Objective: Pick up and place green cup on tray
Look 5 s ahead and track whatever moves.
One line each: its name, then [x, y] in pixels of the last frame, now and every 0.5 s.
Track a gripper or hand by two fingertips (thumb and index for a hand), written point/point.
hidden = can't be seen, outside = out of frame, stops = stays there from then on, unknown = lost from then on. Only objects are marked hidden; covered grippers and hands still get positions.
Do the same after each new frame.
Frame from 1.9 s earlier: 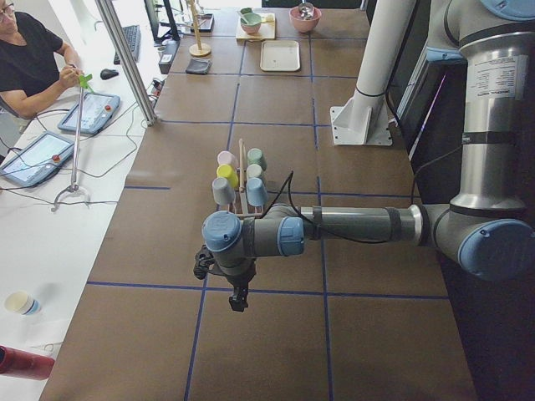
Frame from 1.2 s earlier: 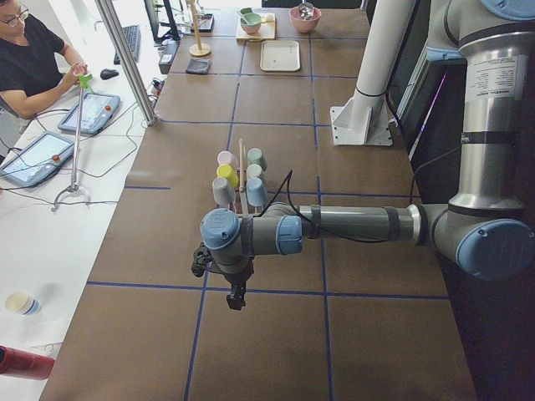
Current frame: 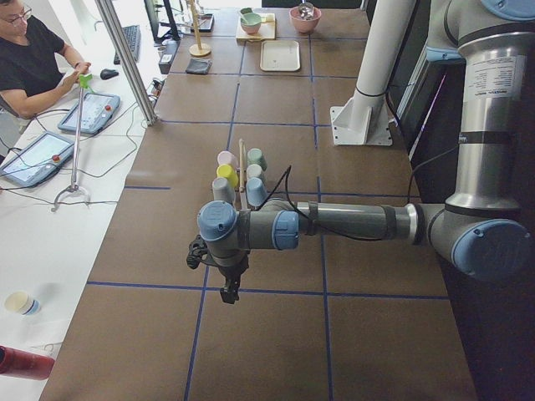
cream rectangular tray: [280, 55] [280, 55] [280, 55] [280, 55] [280, 55] [280, 55] [280, 55] [279, 56] [277, 57] [271, 52] [265, 51]
robot's left gripper: [236, 298]/[246, 269] [233, 296]/[244, 267] [234, 295]/[243, 266] [234, 294]/[242, 265] [233, 292]/[242, 264] [232, 290]/[241, 261] stops
robot's right gripper: [271, 20]/[271, 15] [273, 25]/[273, 21] [276, 40]/[277, 36] [281, 54]/[282, 50] [283, 58]/[284, 53] [285, 59]/[286, 55] [286, 60]/[286, 57] [286, 59]/[286, 58] [284, 58]/[284, 58] [282, 53]/[282, 53] [274, 48]/[274, 48]

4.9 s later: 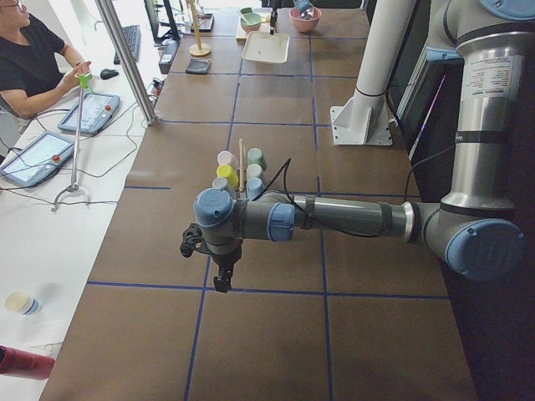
cream rectangular tray: [266, 47] [263, 71] [260, 96] [262, 110] [264, 119] [265, 122] stops
hand on the left: [79, 66]/[90, 62] [76, 65]/[87, 64] [72, 65]/[84, 66] [71, 64]/[83, 67] [70, 64]/[83, 67] [67, 63]/[81, 67] [64, 62]/[80, 67] [64, 63]/[79, 67] [65, 64]/[78, 67] [67, 65]/[78, 68] [69, 67]/[80, 70]
robot's left gripper: [228, 288]/[238, 259] [229, 289]/[238, 261] [229, 290]/[238, 261] [229, 288]/[237, 260] [228, 287]/[237, 259] [227, 285]/[235, 257] [214, 263]/[226, 237] [200, 212]/[217, 191] [221, 167]/[242, 159] [239, 143]/[261, 145] [249, 133]/[270, 145]
robot's right gripper: [277, 48]/[277, 48] [266, 61]/[266, 61] [265, 84]/[266, 84] [273, 98]/[273, 98] [271, 103]/[271, 103] [270, 104]/[271, 102] [265, 92]/[269, 89] [262, 72]/[266, 67] [260, 60]/[262, 53] [260, 54]/[260, 46] [260, 53]/[260, 44]

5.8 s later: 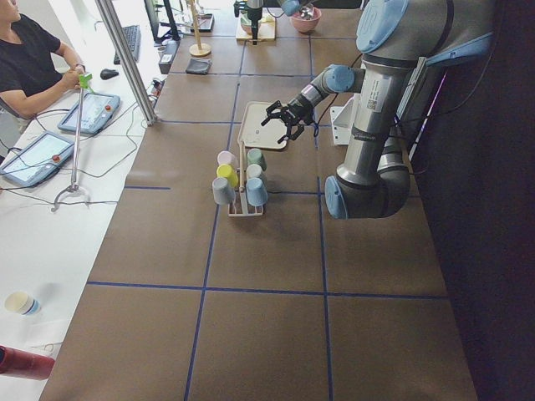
robot's left gripper: [261, 127]/[277, 144] [263, 133]/[276, 148] [260, 142]/[273, 156] [256, 148]/[268, 162] [254, 152]/[266, 166] [251, 156]/[263, 169] [249, 158]/[261, 171] [249, 159]/[260, 170] [249, 160]/[257, 169] stops
robot's right gripper: [259, 53]/[260, 45] [260, 53]/[261, 44] [260, 51]/[261, 43] [260, 41]/[260, 34] [260, 35]/[259, 28] stops

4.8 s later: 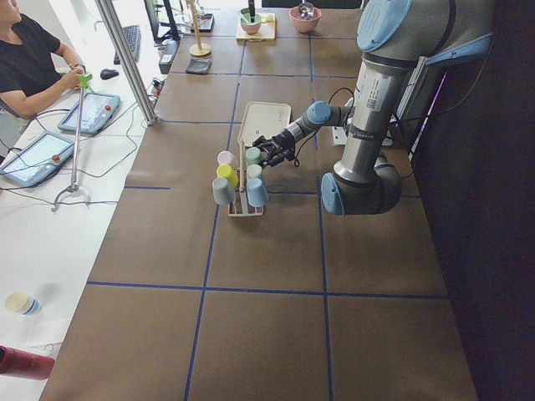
green cup: [254, 158] [254, 156] [255, 154] [255, 152] [253, 147] [252, 143] [253, 129] [255, 112] [257, 95] [254, 89] [252, 87]
robot's left gripper: [248, 158]/[256, 167] [248, 154]/[257, 164] [248, 152]/[257, 162] [248, 151]/[257, 160] [248, 146]/[258, 156] [245, 141]/[255, 151] [242, 123]/[252, 135] [246, 104]/[257, 119] [250, 95]/[260, 103] [248, 93]/[256, 92] [247, 93]/[254, 86]
robot's right gripper: [259, 34]/[259, 27] [259, 34]/[259, 27] [259, 34]/[259, 28] [259, 34]/[259, 28] [259, 34]/[259, 28] [259, 34]/[259, 28] [259, 34]/[259, 27] [259, 29]/[259, 23] [258, 24]/[258, 19] [261, 20]/[260, 15] [270, 19]/[270, 15]

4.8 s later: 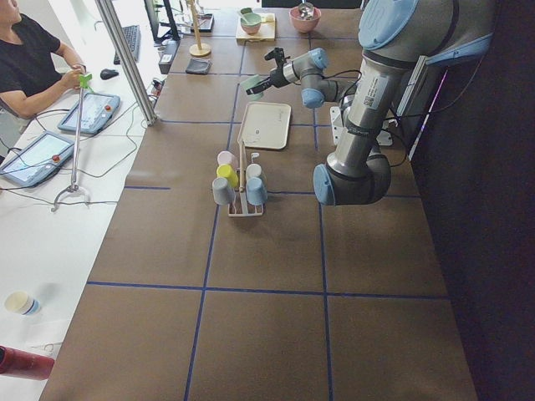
green cup: [252, 87] [252, 89] [252, 93] [252, 98] [252, 104] [252, 110] [254, 112] [256, 115] [258, 117] stops
robot's left gripper: [247, 93]/[254, 89] [249, 93]/[255, 84] [247, 96]/[256, 88] [248, 104]/[257, 97] [247, 113]/[256, 106] [248, 114]/[256, 108] [249, 115]/[259, 109] [250, 116]/[261, 108] [249, 116]/[262, 108] [249, 110]/[263, 102] [247, 94]/[261, 86]

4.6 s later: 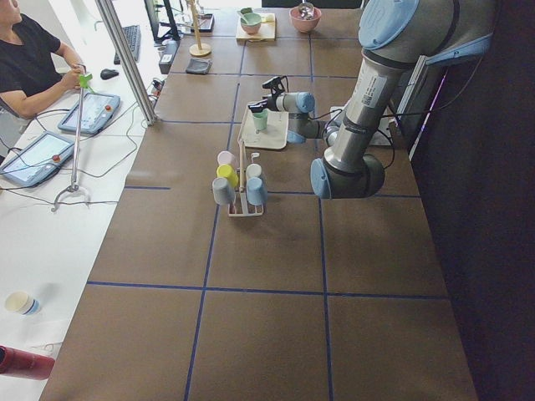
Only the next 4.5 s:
robot's left gripper: [250, 107]/[263, 99] [245, 90]/[259, 82] [227, 89]/[242, 77] [199, 124]/[214, 107] [194, 192]/[209, 170] [219, 258]/[229, 230] [247, 297]/[252, 267] [244, 301]/[248, 270] stops

